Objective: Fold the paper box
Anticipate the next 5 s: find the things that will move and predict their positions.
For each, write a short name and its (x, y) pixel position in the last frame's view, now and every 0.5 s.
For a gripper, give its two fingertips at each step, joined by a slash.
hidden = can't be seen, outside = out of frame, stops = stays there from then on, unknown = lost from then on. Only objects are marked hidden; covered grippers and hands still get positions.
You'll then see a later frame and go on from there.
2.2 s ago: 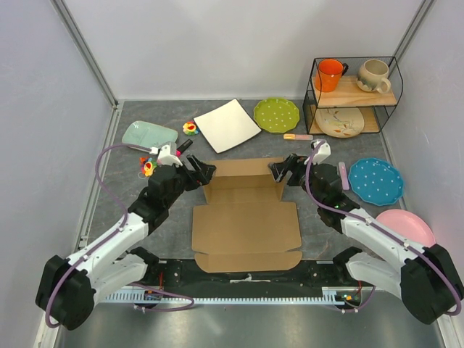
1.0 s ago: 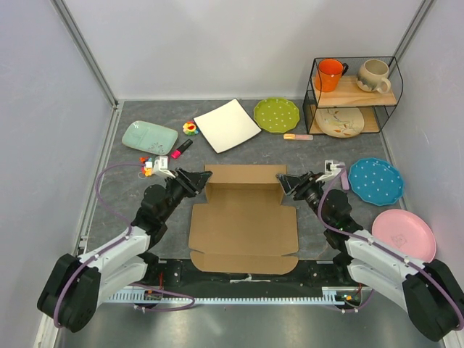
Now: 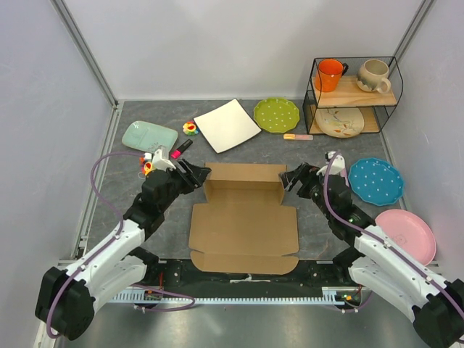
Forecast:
brown cardboard box: (244, 219) (244, 219) (244, 219) (244, 219) (244, 219) (244, 218) (243, 182) (241, 144) (245, 130) (246, 135) (223, 151)
robot's left gripper: (198, 173)/(208, 168) (182, 161)/(195, 156) (163, 181)/(176, 175) (158, 188)/(171, 181) (156, 189)/(170, 181) (153, 188)/(168, 181) (142, 177)/(160, 168) (126, 157)/(144, 149) (141, 170)/(158, 163) (158, 179)/(173, 173) (162, 183)/(176, 177)
robot's right gripper: (282, 173)/(301, 177) (272, 159)/(297, 151) (246, 196)/(259, 175) (240, 189)/(246, 171) (242, 177)/(246, 164) (246, 170)/(246, 168) (253, 163)/(253, 163) (315, 130)/(315, 130) (295, 170)/(295, 170) (289, 192)/(289, 192) (257, 195)/(263, 202)

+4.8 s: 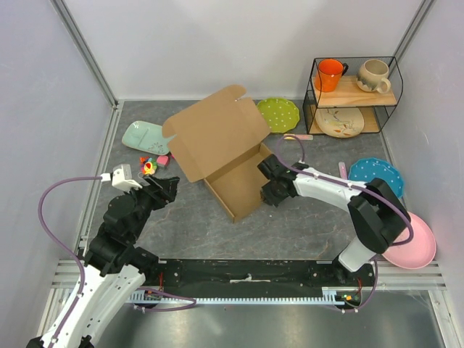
light pink highlighter: (344, 175) (344, 175) (344, 175) (344, 175) (344, 175) (344, 175) (341, 178) (334, 181) (298, 153) (251, 132) (244, 157)
robot's left gripper: (163, 182)/(177, 177) (160, 184)/(174, 179) (160, 187)/(174, 181) (165, 191)/(179, 186) (168, 194)/(182, 189) (169, 195)/(182, 190) (169, 195)/(182, 190) (169, 195)/(182, 190) (168, 194)/(181, 189) stops
robot's right gripper: (265, 198)/(266, 200) (261, 189)/(274, 202) (306, 161)/(329, 172) (325, 157)/(347, 166) (334, 157)/(354, 165) (331, 160)/(351, 168) (330, 169)/(347, 177) (334, 183)/(340, 186) (302, 152)/(307, 154) (252, 137)/(257, 137) (248, 143)/(264, 142)

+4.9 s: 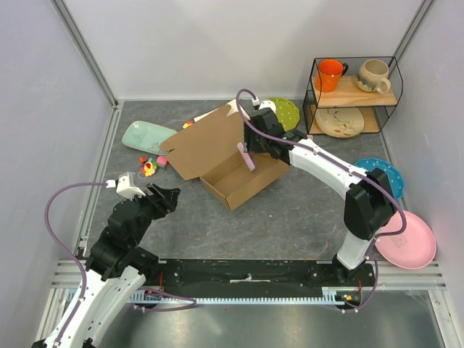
brown cardboard box: (225, 156) (224, 155) (227, 156) (230, 156) (231, 156) (232, 158) (234, 159) (239, 160) (244, 161) stops
light pink highlighter: (246, 157) (229, 160) (245, 173) (257, 184) (258, 190) (255, 196) (255, 198) (258, 200) (262, 201) stops
robot's left gripper: (164, 194)/(177, 188) (165, 195)/(178, 189) (169, 197)/(182, 192) (176, 201)/(189, 196) (184, 199)/(197, 194) (196, 203)/(208, 199) (200, 195)/(208, 193) (214, 198)/(220, 198) (210, 193)/(221, 193) (189, 144)/(204, 140) (194, 158)/(209, 154)
robot's right gripper: (248, 144)/(263, 143) (269, 133)/(286, 133) (279, 165)/(287, 165) (279, 185)/(293, 185) (278, 189)/(291, 190) (268, 199)/(285, 200) (271, 180)/(288, 180) (282, 190)/(287, 190) (285, 199)/(290, 199) (284, 201)/(290, 201) (282, 203)/(296, 204)

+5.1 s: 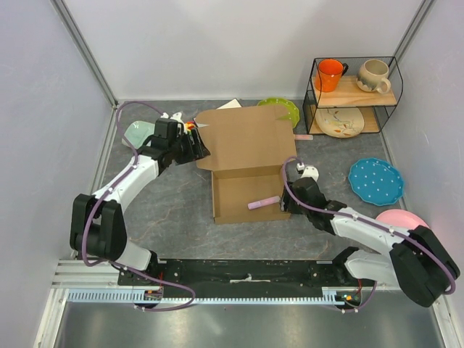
brown cardboard box: (247, 162) (246, 162) (248, 176) (247, 181) (246, 182) (244, 181) (245, 181) (242, 180) stops
light pink highlighter: (264, 203) (262, 202) (265, 216) (265, 221) (263, 222) (261, 225) (262, 227) (256, 223) stops
robot's left gripper: (194, 157)/(208, 153) (186, 151)/(201, 147) (187, 153)/(200, 149) (191, 162)/(204, 160) (201, 161)/(201, 161) (201, 161)/(201, 161) (201, 164)/(201, 164) stops
robot's right gripper: (281, 201)/(296, 202) (285, 186)/(286, 186) (288, 199)/(288, 199) (287, 204)/(287, 204) (286, 205)/(286, 205) (283, 204)/(295, 204) (270, 182)/(293, 179) (289, 162)/(315, 159) (281, 163)/(304, 159) (275, 160)/(296, 156) (280, 165)/(291, 163)

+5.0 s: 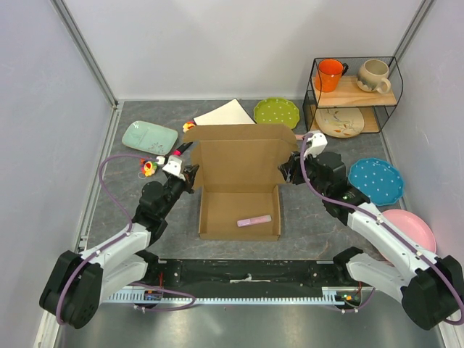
brown cardboard box: (240, 179) (240, 179) (240, 180) (240, 181) (240, 184) (242, 185) (244, 185) (248, 185) (252, 187) (254, 185) (246, 179)
light pink highlighter: (254, 221) (253, 221) (253, 221) (254, 222) (254, 224) (257, 225) (258, 225) (262, 224) (264, 224) (265, 220) (260, 209)
robot's left gripper: (198, 164)/(198, 164) (197, 164)/(197, 164) (198, 164)/(198, 164) (199, 166)/(199, 166) (200, 166)/(200, 166) (202, 167)/(202, 167) (202, 167)/(206, 169) (208, 169)/(208, 169) (213, 169)/(213, 169) (217, 167)/(217, 167) (210, 162)/(211, 162)
robot's right gripper: (280, 166)/(290, 163) (282, 164)/(305, 160) (274, 163)/(295, 157) (276, 167)/(284, 164) (276, 176)/(287, 174) (284, 170)/(287, 170) (287, 170)/(287, 170) (290, 169)/(290, 169) (291, 173)/(291, 173) (291, 170)/(292, 170) (280, 160)/(283, 160)

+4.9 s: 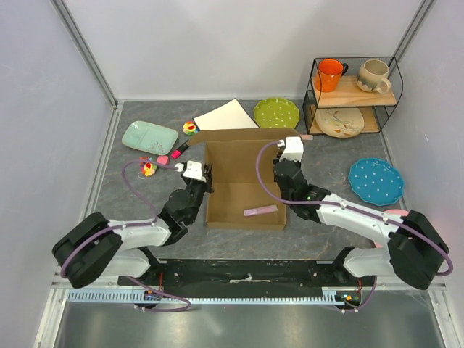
brown cardboard box: (246, 178) (244, 180) (244, 182) (250, 183) (249, 182) (249, 182) (249, 182) (249, 182) (248, 182) (244, 190) (242, 198)
light pink highlighter: (260, 210) (259, 203) (261, 193) (261, 184) (261, 184) (261, 184) (261, 184) (261, 184) (261, 184) (257, 187) (254, 188)
robot's left gripper: (211, 162)/(211, 162) (208, 160)/(209, 160) (210, 169)/(212, 169) (210, 171)/(214, 172) (202, 178)/(207, 179) (187, 178)/(192, 179) (167, 170)/(172, 168) (169, 158)/(173, 155) (188, 154)/(190, 153) (195, 157)/(196, 156) (200, 169)/(202, 168)
robot's right gripper: (281, 161)/(284, 161) (276, 155)/(279, 155) (277, 165)/(282, 166) (277, 171)/(290, 171) (284, 176)/(300, 175) (304, 169)/(323, 171) (326, 140)/(342, 149) (314, 128)/(325, 138) (290, 142)/(297, 148) (278, 156)/(283, 159) (278, 178)/(282, 180)

